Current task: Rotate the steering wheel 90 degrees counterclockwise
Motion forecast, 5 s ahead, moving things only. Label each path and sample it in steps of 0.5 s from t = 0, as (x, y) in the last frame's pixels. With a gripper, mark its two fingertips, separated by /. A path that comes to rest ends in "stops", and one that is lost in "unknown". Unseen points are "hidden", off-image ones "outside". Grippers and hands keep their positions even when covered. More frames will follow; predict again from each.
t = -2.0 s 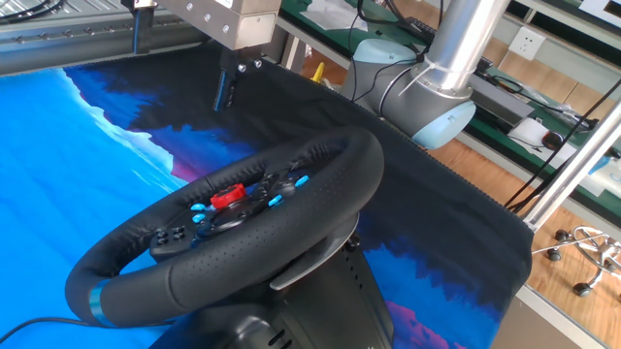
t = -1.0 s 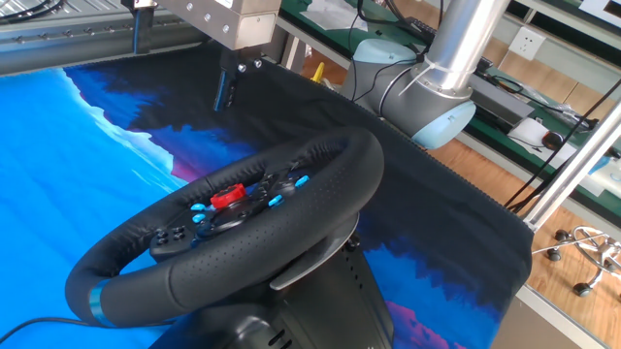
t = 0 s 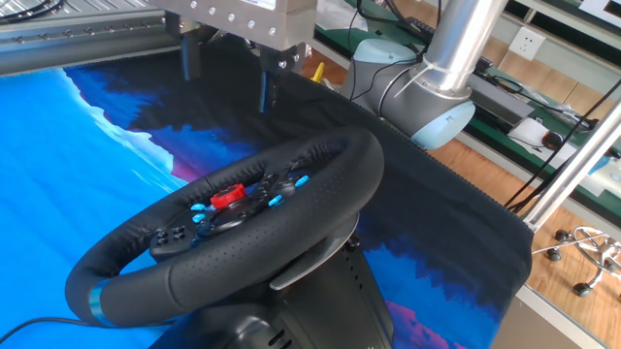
robot gripper: (191, 80)/(266, 111) (213, 83)/(261, 105) (237, 92)/(253, 99) (249, 110)/(258, 113) (272, 142)/(282, 144) (290, 153)/(300, 154) (312, 159)/(321, 159) (308, 162)/(317, 163) (297, 165)/(306, 166) (286, 168)/(295, 169) (288, 168)/(296, 169)

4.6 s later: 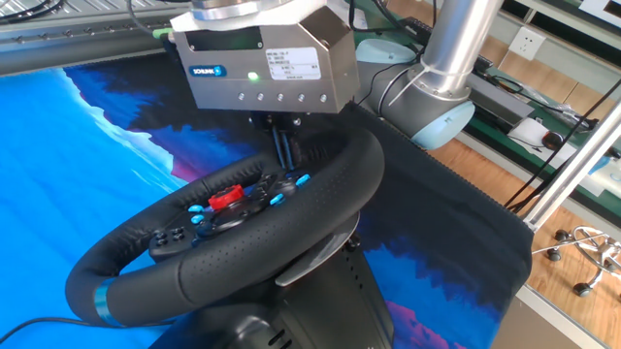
robot gripper: (284, 169)/(293, 170) (289, 168)/(297, 168) (291, 170)/(300, 170) (291, 176)/(299, 176) (290, 182)/(299, 182) (274, 184)/(283, 184) (253, 190)/(262, 191) (242, 188)/(251, 189) (223, 166)/(232, 167) (239, 147)/(249, 149) (274, 137)/(283, 138)

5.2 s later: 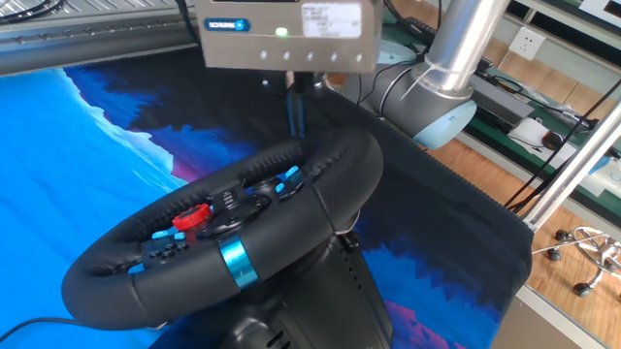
robot gripper: (293, 137)/(303, 137) (303, 134)/(312, 133) (302, 145)/(312, 144) (309, 158)/(320, 156) (320, 170)/(331, 167) (325, 174)/(335, 171) (326, 173)/(336, 171) (327, 173)/(336, 171) (327, 173)/(335, 171) (324, 171)/(332, 170) (320, 167)/(329, 166)

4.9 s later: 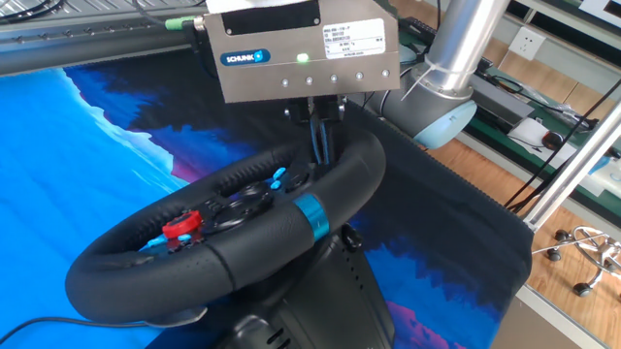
robot gripper: (319, 167)/(328, 166) (323, 169)/(332, 168) (327, 171)/(336, 169) (316, 175)/(325, 173) (315, 178)/(325, 178) (319, 171)/(328, 171) (302, 154)/(313, 154) (281, 134)/(292, 135) (234, 144)/(244, 145) (196, 156)/(206, 157) (193, 168)/(202, 170)

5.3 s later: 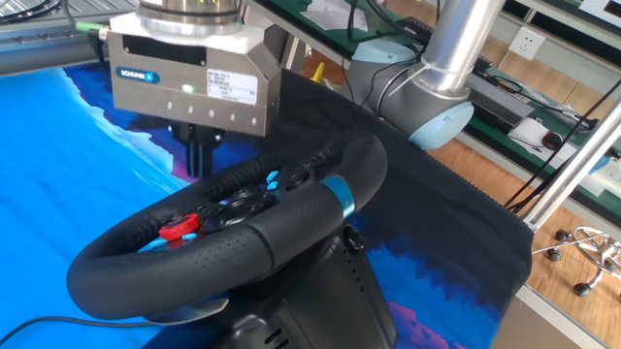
robot gripper: (193, 176)/(203, 178) (195, 192)/(204, 194) (192, 197)/(201, 199) (190, 201)/(199, 203) (196, 199)/(204, 201) (208, 194)/(216, 196) (211, 194)/(220, 196) (206, 200)/(215, 202) (200, 207)/(209, 209) (195, 219)/(205, 221) (190, 226)/(201, 228)

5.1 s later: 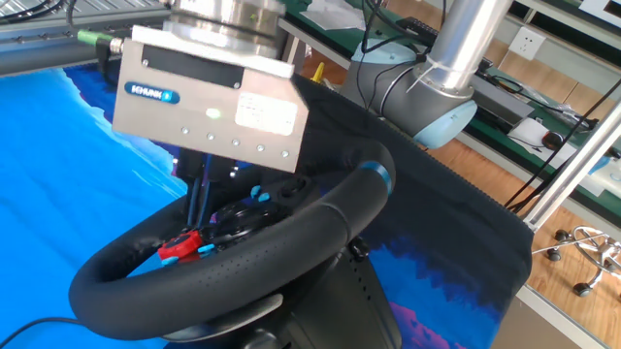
robot gripper: (189, 227)/(200, 229) (196, 206)/(207, 208) (218, 157)/(230, 159) (242, 103)/(265, 108) (260, 52)/(279, 63) (289, 65)/(297, 69) (302, 69)/(310, 74) (303, 65)/(312, 70) (304, 60)/(313, 67) stops

